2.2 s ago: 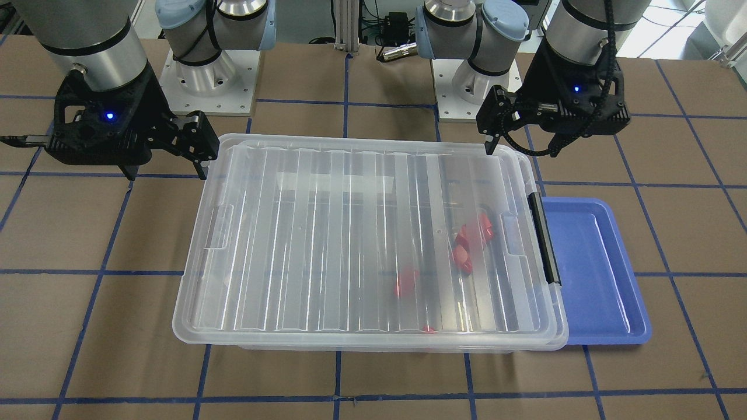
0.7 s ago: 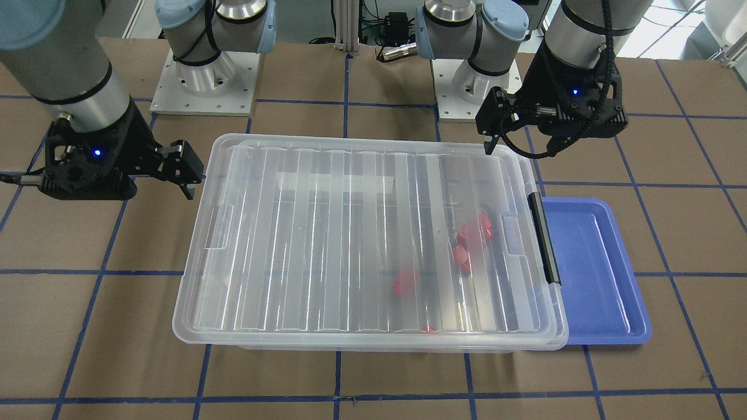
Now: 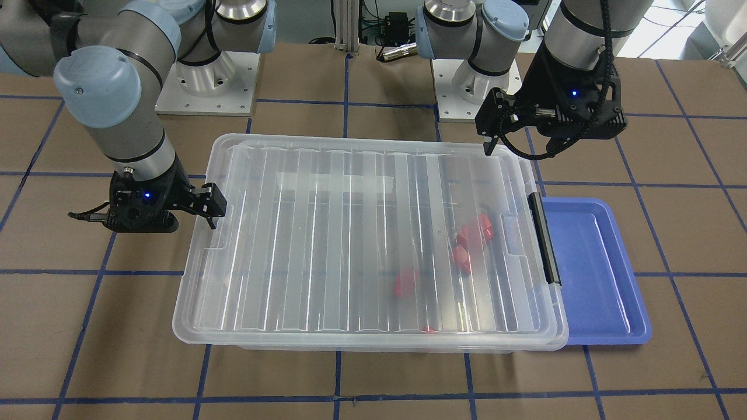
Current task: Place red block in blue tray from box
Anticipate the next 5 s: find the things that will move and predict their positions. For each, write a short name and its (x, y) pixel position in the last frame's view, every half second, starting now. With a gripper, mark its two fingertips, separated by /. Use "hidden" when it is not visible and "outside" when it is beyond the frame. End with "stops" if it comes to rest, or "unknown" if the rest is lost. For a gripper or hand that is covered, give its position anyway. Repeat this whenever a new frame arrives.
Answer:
clear plastic box lid: (371, 239) (352, 239) (332, 239) (315, 239) (299, 238) (283, 238) (270, 237) (257, 236) (247, 236) stops
robot's left gripper: (545, 154)/(488, 152) (545, 154)/(488, 152) (544, 154)/(487, 152) (544, 154)/(488, 152) (544, 154)/(487, 152) (544, 154)/(487, 152) (544, 155)/(488, 153) (544, 155)/(488, 153) (544, 155)/(488, 153) (545, 155)/(488, 154) (535, 174)/(480, 172)
robot's right gripper: (212, 224)/(161, 224) (203, 226)/(152, 225) (175, 227)/(123, 224) (156, 228)/(103, 222) (142, 228)/(89, 221) (126, 226)/(73, 219) (113, 220)/(59, 212) (99, 215)/(45, 207) (90, 214)/(36, 205) (89, 207)/(34, 199) (129, 173)/(65, 166)

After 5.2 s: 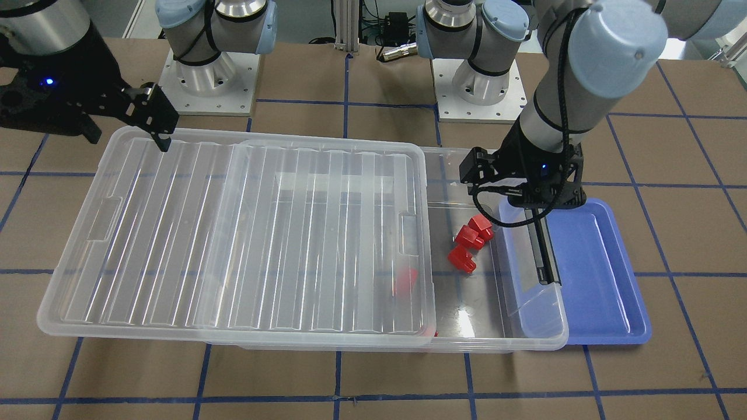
red block: (462, 259) (462, 259) (462, 259) (462, 259) (462, 259) (462, 259) (463, 261) (463, 262) (464, 265) (466, 267) (482, 265)
robot's left gripper: (524, 192)/(472, 190) (506, 227)/(459, 225) (500, 240)/(455, 238) (498, 244)/(454, 243) (495, 250)/(453, 252) (489, 250)/(450, 257) (482, 246)/(445, 257) (472, 252)/(437, 263) (467, 254)/(440, 262) (467, 259)/(453, 264) (481, 255)/(466, 260)
robot's right gripper: (164, 149)/(100, 141) (199, 135)/(137, 125) (200, 145)/(136, 138) (200, 147)/(137, 140) (199, 146)/(135, 140) stops

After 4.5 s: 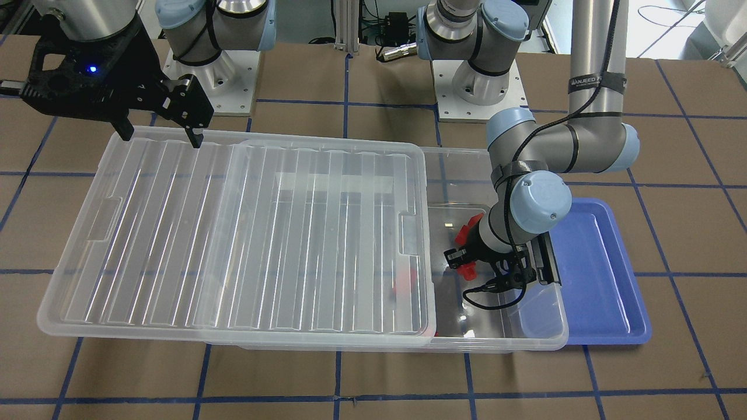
red block: (466, 267) (483, 265) (522, 254) (553, 258) (580, 269) (595, 276) (586, 274) (578, 272) stops
robot's left gripper: (468, 259)/(454, 264) (481, 254)/(466, 259) (514, 242)/(496, 245) (602, 248)/(584, 247) (626, 265)/(609, 263) (594, 269)/(578, 267) (605, 266)/(574, 264) (638, 246)/(593, 244) (586, 207)/(532, 210) (544, 168)/(488, 170) (538, 162)/(483, 163)
robot's right gripper: (197, 143)/(133, 136) (197, 142)/(133, 135) (197, 144)/(133, 137) (197, 144)/(134, 137) (196, 143)/(132, 136) (197, 144)/(133, 137) (198, 144)/(134, 137) (170, 146)/(106, 137) (87, 145)/(19, 137) (36, 147)/outside (43, 166)/outside

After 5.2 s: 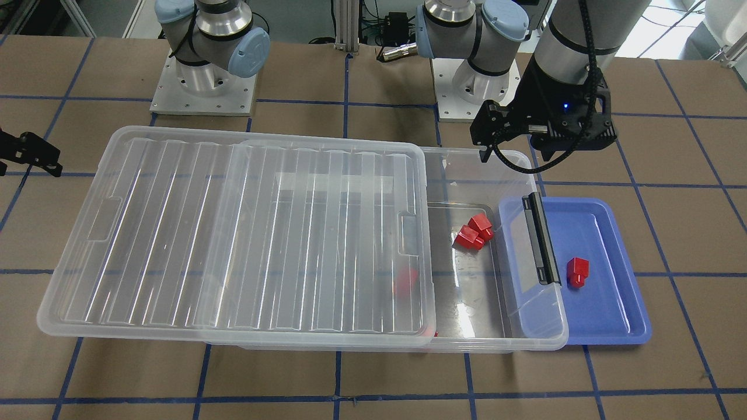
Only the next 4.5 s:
clear plastic box lid: (245, 236) (245, 236) (262, 236) (292, 238) (322, 239) (339, 239) (347, 239) (355, 238) stops
robot's right gripper: (57, 172)/(5, 171) (74, 183)/(24, 181) (93, 194)/(43, 192) (121, 200)/(71, 196) (156, 201)/(106, 199) (184, 199)/(133, 201) (191, 199)/(141, 201) (175, 189)/(115, 191) (203, 137)/(140, 139) (210, 131)/(147, 131)

